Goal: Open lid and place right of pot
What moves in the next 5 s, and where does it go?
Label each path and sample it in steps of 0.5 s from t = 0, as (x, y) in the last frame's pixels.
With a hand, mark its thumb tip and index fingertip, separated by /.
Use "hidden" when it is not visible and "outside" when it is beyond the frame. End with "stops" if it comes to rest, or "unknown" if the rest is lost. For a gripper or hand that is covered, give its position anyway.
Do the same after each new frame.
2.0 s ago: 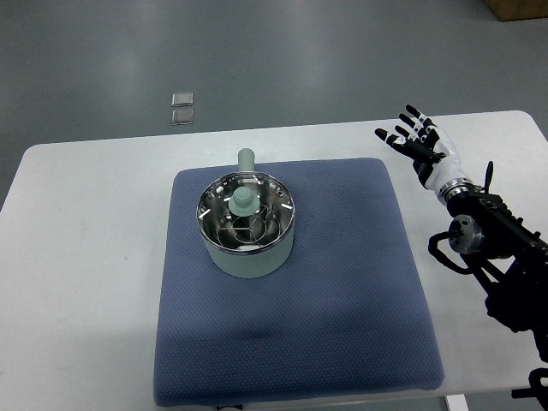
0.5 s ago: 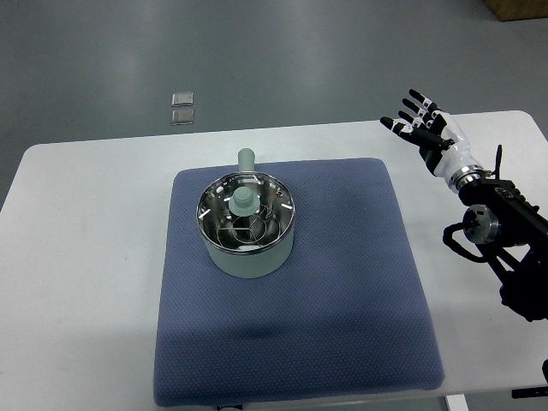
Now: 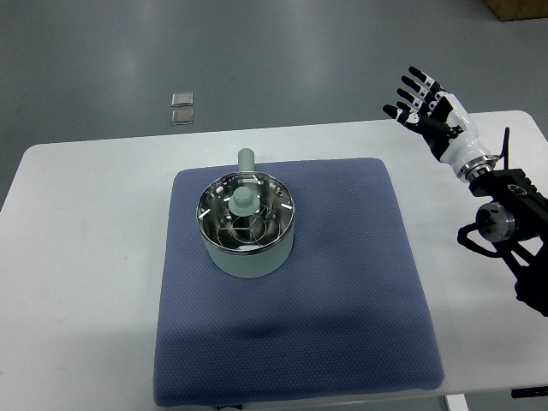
black and white robot hand: (384, 109)/(410, 69) (350, 93)/(352, 22) (298, 132)/(267, 64) (267, 169)/(212, 112) (265, 197)/(200, 159) (260, 199)/(205, 169) (254, 200)/(210, 179) (250, 204)/(211, 188) (249, 206)/(212, 191) (250, 204)/(217, 193) (250, 203)/(222, 193)

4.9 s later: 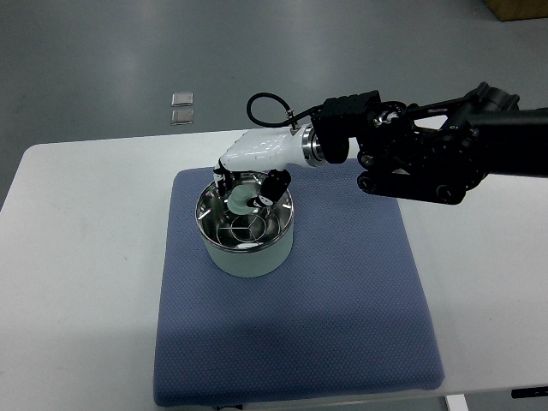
glass lid with green knob: (244, 208) (244, 208) (243, 207) (242, 208) (242, 207) (242, 200) (264, 185) (318, 159) (345, 185) (356, 213) (354, 224)
black and white robot hand: (249, 203)/(222, 193) (251, 202)/(225, 193) (249, 199)/(225, 190) (249, 200)/(225, 193) (249, 199)/(226, 192) (250, 191)/(227, 185) (272, 176)/(249, 170) (327, 151)/(305, 142) (353, 179)/(332, 169) (365, 206)/(345, 197) (366, 217)/(344, 207)

